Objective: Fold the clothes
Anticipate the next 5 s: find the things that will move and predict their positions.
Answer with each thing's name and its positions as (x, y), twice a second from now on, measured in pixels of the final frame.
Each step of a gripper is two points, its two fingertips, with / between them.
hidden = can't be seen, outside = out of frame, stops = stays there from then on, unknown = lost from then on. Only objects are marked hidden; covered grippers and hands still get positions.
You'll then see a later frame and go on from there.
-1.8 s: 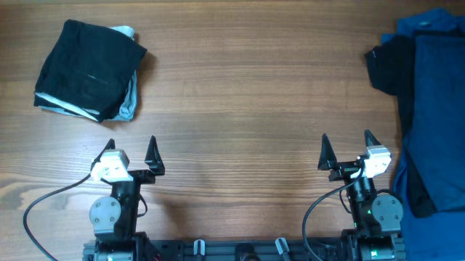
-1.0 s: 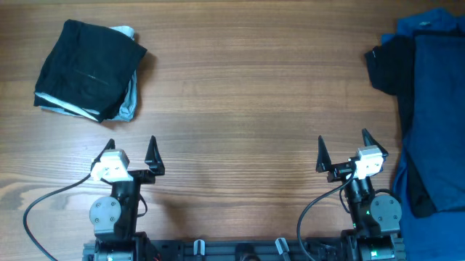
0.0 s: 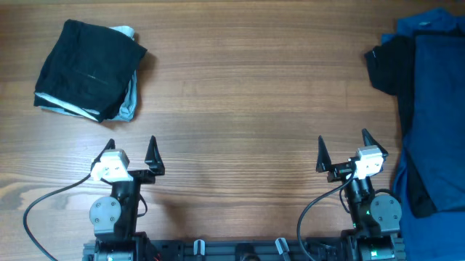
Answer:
blue shorts: (443, 123) (443, 123) (443, 123) (443, 123) (443, 123) (443, 123) (443, 123) (443, 123) (443, 123) (443, 123) (430, 110)
robot's right gripper: (321, 137)/(360, 130) (321, 137)/(360, 130) (321, 137)/(360, 130) (321, 137)/(361, 130) (333, 129)/(378, 121) (357, 39)/(413, 32) (426, 17)/outside (433, 41)/(464, 48) (417, 52)/(446, 59) (430, 54)/(437, 56) (412, 40)/(413, 40)

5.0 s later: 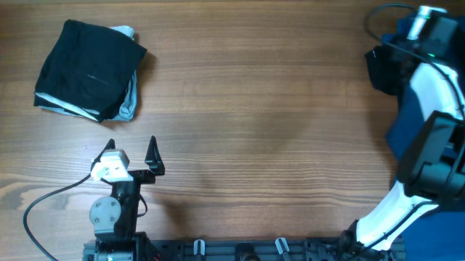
blue shorts: (430, 110) (333, 109) (256, 108) stops
robot's left gripper: (113, 140)/(151, 137) (113, 140)/(151, 137) (113, 140)/(151, 137) (113, 140)/(151, 137) (113, 140)/(151, 137) (113, 140)/(151, 137) (113, 140)/(151, 137) (113, 140)/(151, 137) (123, 133)/(161, 136) (140, 75)/(172, 68) (200, 68)/(200, 68)
robot's right gripper: (412, 40)/(413, 40) (198, 84)/(202, 82) (256, 69)/(280, 64) (308, 60)/(340, 64) (308, 60)/(340, 64) (308, 60)/(340, 64) (308, 60)/(340, 64) (308, 60)/(340, 64) (308, 60)/(340, 64) (315, 84)/(334, 89) (325, 92)/(325, 92)

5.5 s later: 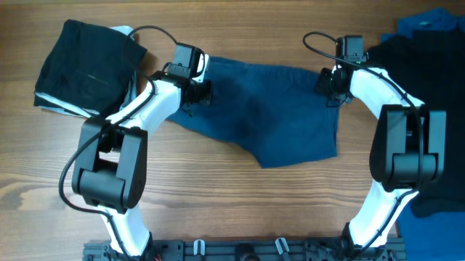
blue shorts: (257, 107) (260, 101) (262, 96) (262, 96) (262, 96) (262, 97) (263, 97) (262, 97) (261, 96) (259, 97) (258, 114)
robot's left gripper: (204, 93)/(204, 93) (204, 94)/(204, 94) (168, 50)/(183, 49) (168, 65)/(189, 62) (177, 72)/(181, 71) (185, 80)/(185, 80) (186, 84)/(186, 84) (186, 85)/(187, 84) (186, 84)/(186, 84) (174, 97)/(174, 97) (169, 143)/(169, 143)
robot's right gripper: (325, 89)/(325, 89) (322, 58)/(323, 59) (330, 66)/(344, 69) (329, 71)/(344, 75) (328, 71)/(344, 75) (325, 50)/(345, 49) (307, 41)/(332, 38) (304, 52)/(323, 50) (321, 31)/(322, 31) (331, 89)/(331, 89) (342, 146)/(343, 146)

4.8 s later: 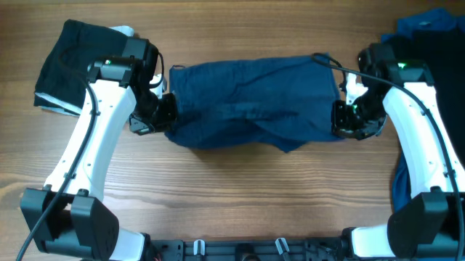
blue shorts: (256, 102) (260, 131) (260, 150) (259, 157) (256, 148) (242, 123) (228, 105) stops
robot's left gripper: (170, 128)/(170, 128) (173, 158)/(173, 158) (167, 228)/(188, 225) (178, 128)/(178, 128) (183, 132)/(183, 132) (182, 74)/(182, 74) (156, 43)/(171, 40) (126, 95)/(162, 83) (115, 124)/(147, 107) (118, 130)/(146, 114) (121, 125)/(146, 111)
robot's right gripper: (334, 135)/(335, 135) (348, 167)/(348, 168) (334, 166)/(356, 175) (312, 89)/(313, 89) (289, 90)/(289, 90) (290, 52)/(291, 52) (308, 37)/(334, 40) (297, 123)/(315, 128) (292, 141)/(306, 145) (288, 148)/(301, 153) (290, 150)/(291, 150)

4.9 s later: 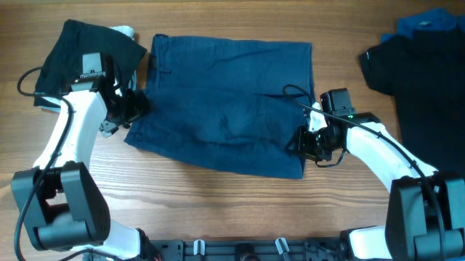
blue shorts: (228, 105) (228, 105) (228, 105) (228, 105) (228, 106) (227, 106) (227, 106) (227, 106) (227, 106) (227, 109) (231, 117)
robot's left gripper: (119, 126)/(147, 110) (126, 123)/(143, 113) (122, 124)/(148, 109) (123, 124)/(148, 109) (123, 125)/(148, 110) (123, 125)/(148, 110) (122, 125)/(148, 110) (122, 125)/(148, 110) (122, 125)/(148, 110) (122, 125)/(147, 110) (123, 139)/(149, 123)
robot's right gripper: (287, 149)/(295, 152) (300, 169)/(300, 169) (289, 151)/(299, 157) (289, 150)/(298, 155) (287, 166)/(288, 166) (292, 176)/(295, 177) (291, 157)/(299, 160) (285, 152)/(293, 156) (281, 163)/(289, 167) (282, 173)/(282, 173) (300, 200)/(300, 200)

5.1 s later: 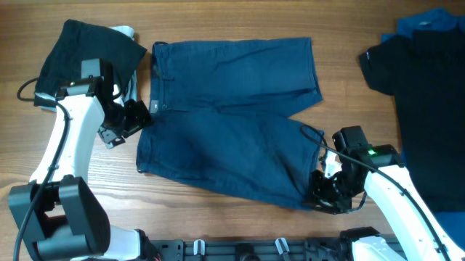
blue shorts: (232, 120) (232, 120) (233, 120) (235, 121) (235, 121) (236, 123) (236, 125) (236, 126) (236, 126) (239, 128) (243, 132)
robot's left gripper: (126, 139)/(151, 124) (166, 122)/(167, 121) (170, 154)/(170, 154) (152, 146)/(162, 142) (146, 175)/(158, 168) (157, 192)/(157, 192) (157, 184)/(169, 174) (157, 127)/(158, 127) (158, 117)/(159, 117) (162, 118)/(164, 117) (162, 104)/(165, 103)
robot's right gripper: (302, 203)/(309, 206) (302, 139)/(302, 139) (308, 138)/(310, 139) (311, 105)/(325, 107) (307, 112)/(324, 115) (312, 113)/(319, 114) (302, 79)/(312, 80) (290, 74)/(297, 73) (302, 91)/(311, 91) (292, 88)/(307, 88) (300, 104)/(315, 104)

